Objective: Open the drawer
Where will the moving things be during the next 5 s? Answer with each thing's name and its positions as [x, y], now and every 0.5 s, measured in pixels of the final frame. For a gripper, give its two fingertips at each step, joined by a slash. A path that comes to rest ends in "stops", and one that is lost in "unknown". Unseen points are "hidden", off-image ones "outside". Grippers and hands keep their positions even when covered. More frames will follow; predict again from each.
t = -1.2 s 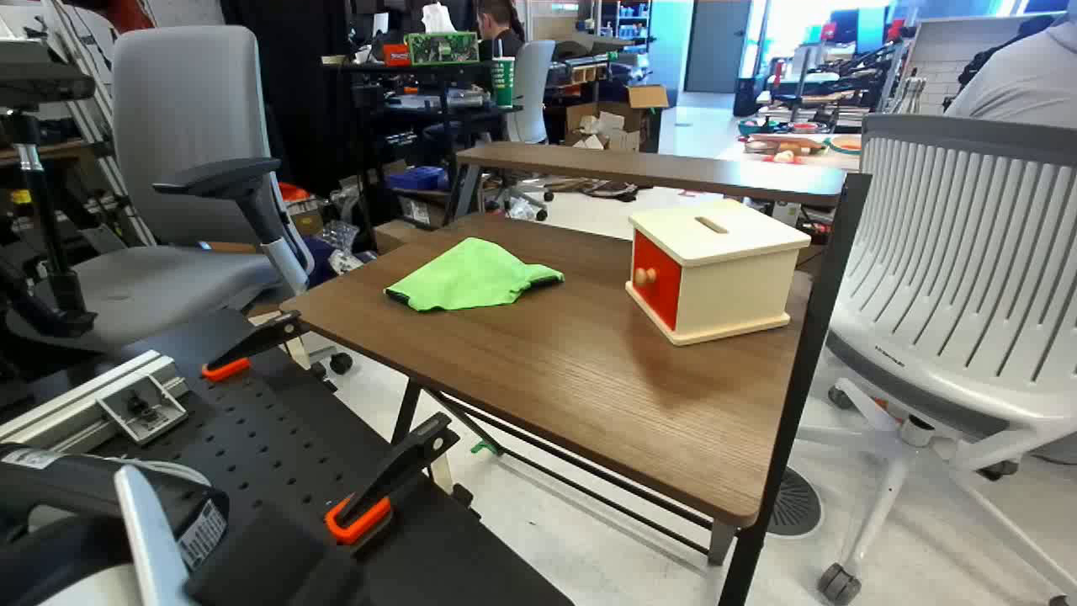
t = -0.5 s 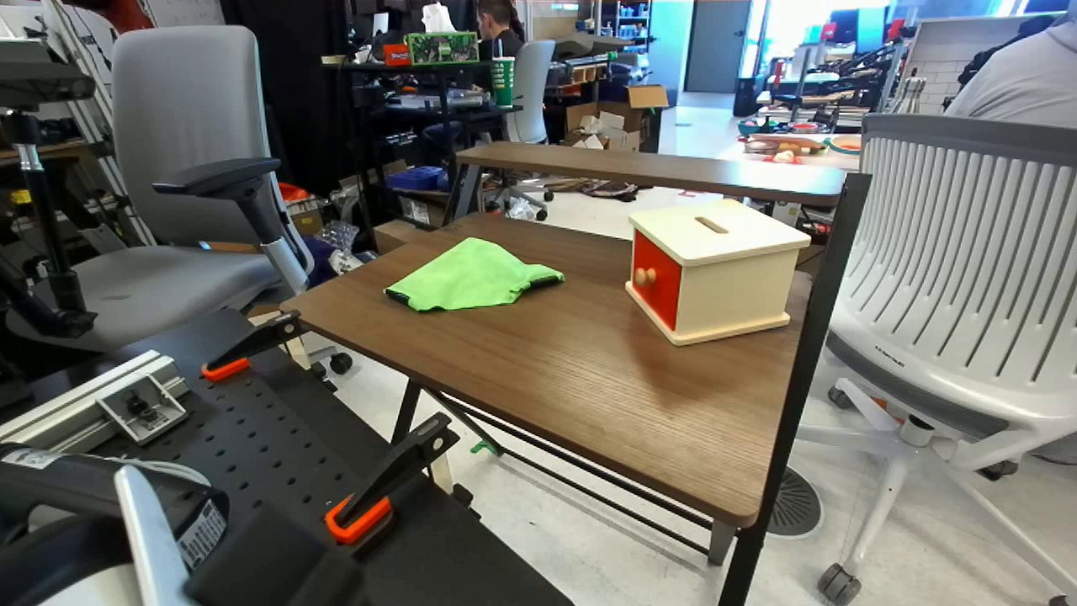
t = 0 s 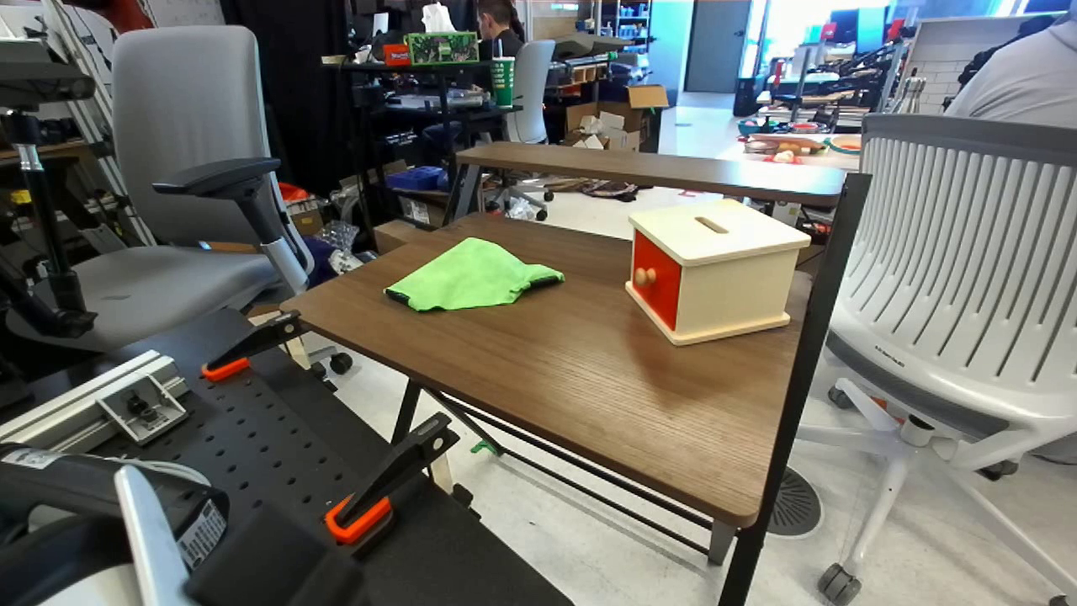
wooden drawer with red front: [707, 276] [707, 276] [707, 276] [707, 276] [707, 276] [707, 276] [707, 276] [707, 276] [701, 277] [692, 279] [677, 281]
gripper: outside outside [454, 142]/[435, 120] [553, 211]/[538, 179] [604, 255]/[590, 223] [626, 278]/[611, 247] [646, 287]/[629, 257] [646, 296]/[635, 277] [643, 292]/[638, 283] [633, 294]/[628, 286] [598, 300]/[593, 291]

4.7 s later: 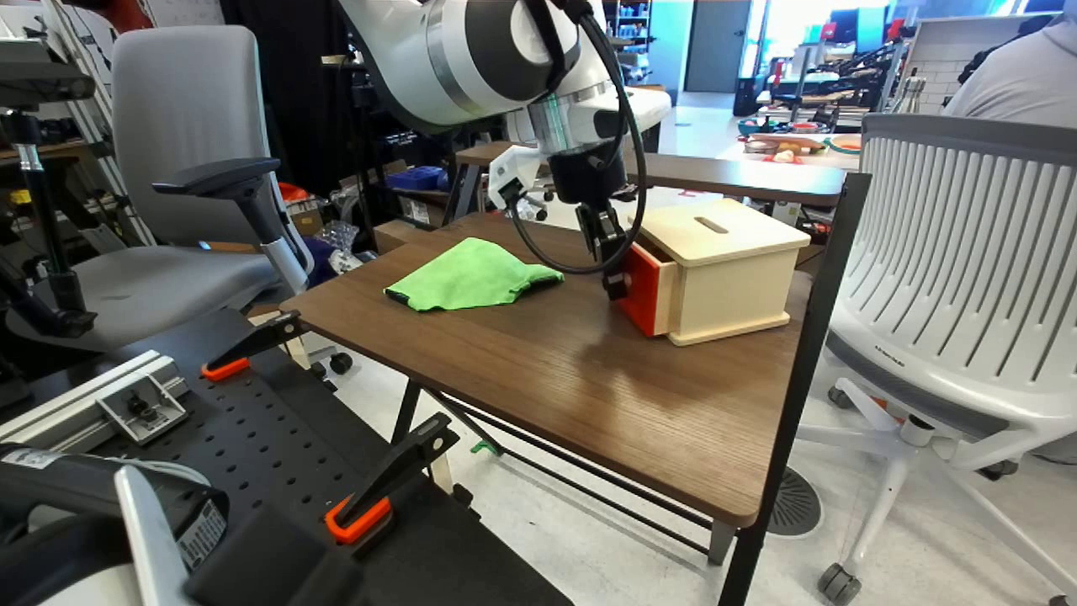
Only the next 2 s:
wooden drawer with red front: [688, 279] [667, 283] [655, 285] [649, 287] [644, 288]
gripper: [618, 297]/[613, 288] [590, 300]/[585, 291] [580, 306]/[575, 296] [558, 323]/[547, 306] [541, 328]/[521, 298]

